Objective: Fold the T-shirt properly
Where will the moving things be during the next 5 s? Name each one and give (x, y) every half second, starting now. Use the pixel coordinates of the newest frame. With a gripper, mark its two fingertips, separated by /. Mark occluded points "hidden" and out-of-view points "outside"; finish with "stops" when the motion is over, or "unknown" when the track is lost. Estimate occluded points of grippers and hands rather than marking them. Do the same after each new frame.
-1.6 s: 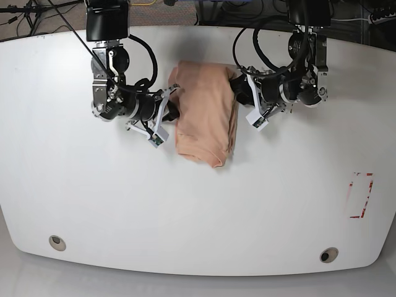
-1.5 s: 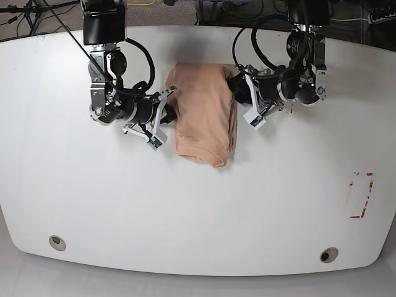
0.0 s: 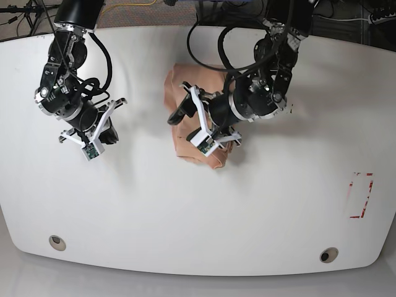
peach T-shirt: (201, 114) (201, 114) (218, 122) (260, 133) (312, 132) (382, 118) (384, 112) stops
robot's left gripper: (187, 143)/(171, 128) (193, 114)/(181, 103) (223, 121)/(211, 113) (269, 133)/(258, 124) (326, 129)/(315, 121) (383, 115)/(373, 108) (390, 120)/(381, 111) (374, 159)/(364, 148) (317, 167)/(303, 159) (305, 108)/(288, 105) (288, 26)/(271, 22)
robot's right gripper: (115, 142)/(113, 143) (114, 136)/(112, 137) (114, 134)/(112, 135) (114, 133)/(112, 134) (114, 132)/(112, 133) (115, 130)/(113, 131) (121, 124)/(119, 125) (120, 131)/(117, 132) (114, 140)/(112, 141) (106, 102)/(104, 103) (107, 42)/(105, 42)

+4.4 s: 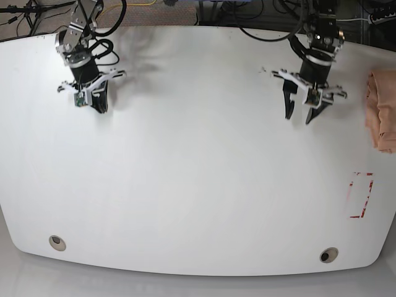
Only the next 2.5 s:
robot's left gripper: (306, 124)/(290, 119) (292, 41)/(276, 38) outside outside outside (274, 9)/(262, 8)
robot's right gripper: (104, 114)/(102, 115) (106, 52)/(104, 52) (115, 8)/(113, 8) outside outside outside

